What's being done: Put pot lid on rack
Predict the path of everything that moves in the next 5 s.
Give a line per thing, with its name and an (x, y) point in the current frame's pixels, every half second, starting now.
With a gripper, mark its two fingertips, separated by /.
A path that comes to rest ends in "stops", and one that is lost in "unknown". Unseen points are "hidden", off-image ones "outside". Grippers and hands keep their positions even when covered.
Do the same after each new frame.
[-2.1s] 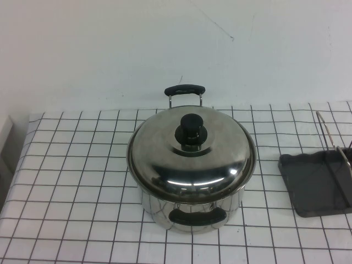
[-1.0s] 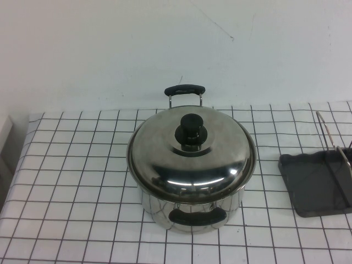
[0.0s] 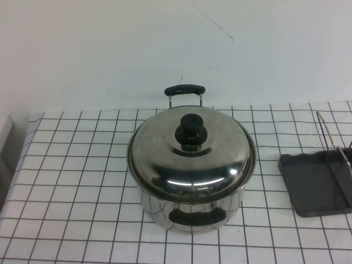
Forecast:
steel pot lid with black knob: (191, 152) (191, 152) (191, 152) (191, 152) (191, 152) (191, 152) (191, 152) (191, 152) (192, 151) (196, 149) (214, 121)
robot's left gripper: outside outside (18, 141)/(18, 141) (134, 111)/(160, 121) (154, 108)/(185, 119) (155, 107)/(186, 120) (167, 116)/(196, 130) (175, 116)/(203, 129) (186, 115)/(213, 127) (197, 111)/(213, 118) (196, 62)/(215, 68)

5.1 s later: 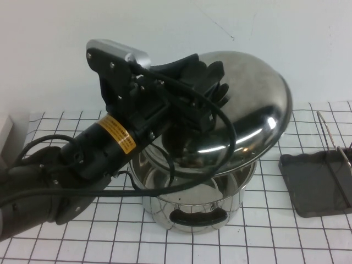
steel pot lid with black knob: (218, 114) (232, 132) (243, 148) (246, 156) (249, 160) (251, 148) (250, 144) (247, 134) (241, 124) (251, 114) (266, 102)
robot's left gripper: (202, 59)/(220, 63) (228, 82)/(243, 86) (234, 92)/(250, 97) (236, 99)/(251, 103) (237, 104)/(250, 107) (236, 94)/(249, 97) (235, 92)/(247, 95) (227, 85)/(240, 86) (224, 85)/(237, 85) (215, 80)/(227, 79) (225, 88)/(248, 90)
robot's right gripper: outside outside outside outside outside outside outside (305, 93)/(309, 110) (289, 95)/(291, 102) (275, 95)/(277, 99) (272, 84)/(272, 84)

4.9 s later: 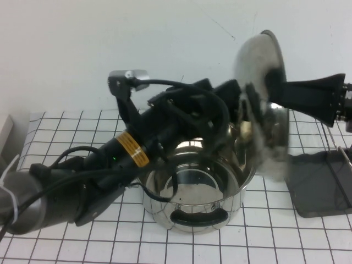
steel pot lid with black knob: (263, 106) (278, 90) (351, 79) (351, 111) (351, 131) (351, 136) stops
robot's left gripper: (218, 85)/(240, 85) (203, 89)/(219, 88) (159, 80)/(159, 80) (146, 148)/(146, 148) (145, 159)/(145, 159) (151, 178)/(151, 178) (141, 160)/(141, 160) (85, 141)/(85, 141) (39, 198)/(40, 198) (1, 217)/(1, 217) outside
robot's right gripper: (271, 90)/(272, 91) (289, 68)/(289, 68) outside outside outside outside outside outside outside outside outside

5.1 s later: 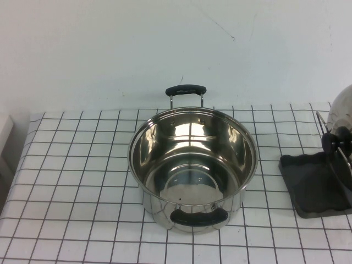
robot's left gripper: outside (2, 214)/(3, 214) (49, 242)/(49, 242) outside outside outside outside outside outside outside outside

